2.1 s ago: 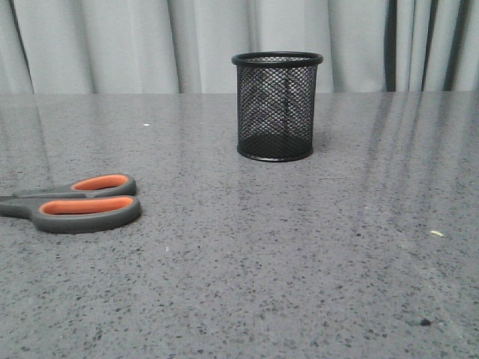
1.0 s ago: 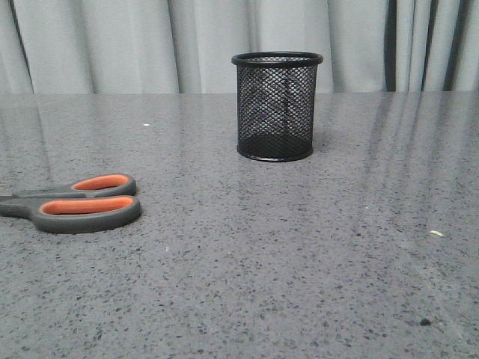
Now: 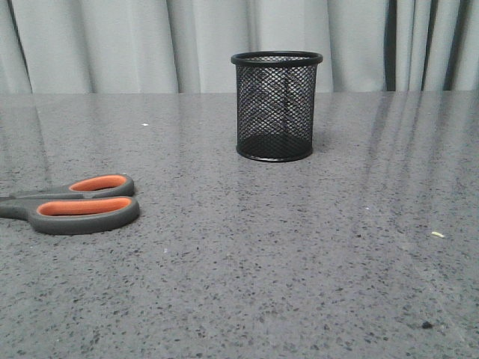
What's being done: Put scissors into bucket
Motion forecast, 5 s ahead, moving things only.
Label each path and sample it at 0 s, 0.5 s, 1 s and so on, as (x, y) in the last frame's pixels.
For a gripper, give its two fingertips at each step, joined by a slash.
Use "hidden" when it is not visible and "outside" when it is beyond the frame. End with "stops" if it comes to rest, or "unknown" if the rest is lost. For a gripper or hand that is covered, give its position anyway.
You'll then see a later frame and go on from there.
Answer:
grey and orange scissors: (60, 205) (60, 205) (60, 205) (60, 205) (60, 205) (60, 205) (60, 205) (66, 203) (88, 147) hidden hidden
robot's left gripper: outside outside outside outside (2, 153)/outside (14, 193)/outside (22, 193)/outside (20, 197)/(1, 209) (54, 109)/(42, 117) outside outside

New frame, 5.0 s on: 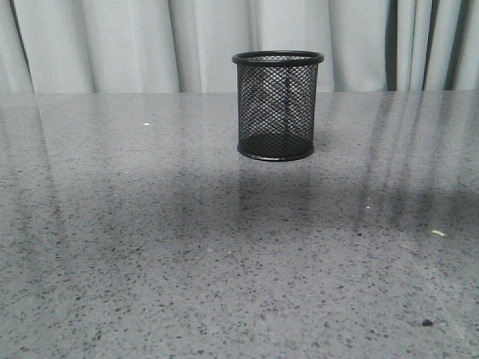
grey and orange scissors: hidden hidden hidden hidden (308, 10) (301, 19) (271, 2) (312, 20) (322, 33) (311, 58) (319, 60)

